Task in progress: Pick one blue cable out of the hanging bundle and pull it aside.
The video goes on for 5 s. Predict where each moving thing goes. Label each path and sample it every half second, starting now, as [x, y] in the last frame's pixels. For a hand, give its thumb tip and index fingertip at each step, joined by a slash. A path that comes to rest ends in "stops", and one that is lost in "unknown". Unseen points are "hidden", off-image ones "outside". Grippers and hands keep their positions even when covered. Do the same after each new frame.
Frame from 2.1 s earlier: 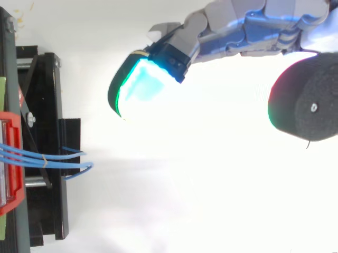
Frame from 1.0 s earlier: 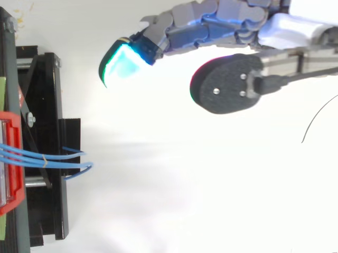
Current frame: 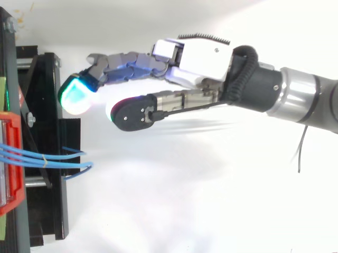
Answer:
blue cable: [46, 156] [48, 164] [50, 173] [50, 172] [49, 173] [48, 174] [50, 173] [53, 170] [56, 161] [59, 161] [59, 150]
bundle of blue cables: [49, 164] [50, 168] [51, 172] [51, 173] [50, 175] [49, 177] [50, 176] [52, 174] [54, 171] [57, 170] [57, 163]
robot hand: [109, 112]/[72, 108] [100, 154]/[62, 147] [90, 196]/[52, 187] [86, 203]/[61, 190] [78, 204]/[57, 191] [69, 203]/[51, 193] [74, 203]/[54, 190] [73, 195]/[59, 188] [80, 201]/[65, 188] [71, 187]/[64, 184] [72, 171]/[64, 168]

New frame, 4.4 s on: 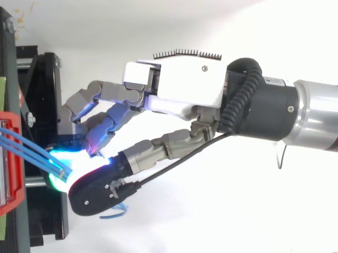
blue cable: [59, 163] [59, 152] [58, 141] [58, 142] [58, 143] [58, 142] [58, 142] [58, 144] [60, 149] [65, 154] [67, 159]
bundle of blue cables: [57, 172] [57, 164] [57, 157] [57, 158] [57, 158] [57, 158] [56, 159] [54, 163] [53, 169] [47, 171] [41, 171]
robot hand: [71, 191]/[64, 187] [72, 174]/[64, 172] [73, 157]/[63, 156] [72, 157]/[64, 157] [71, 157]/[64, 158] [74, 162]/[65, 157] [84, 176]/[64, 157] [86, 177]/[61, 158] [73, 164]/[60, 163] [76, 171]/[64, 168] [81, 179]/[70, 175]

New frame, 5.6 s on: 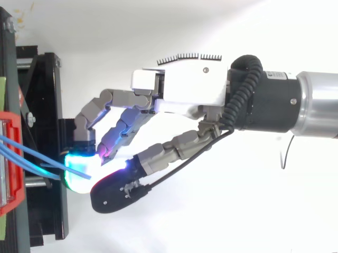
robot hand: [92, 191]/[82, 188] [98, 198]/[87, 196] [104, 196]/[93, 196] [109, 198]/[97, 198] stops

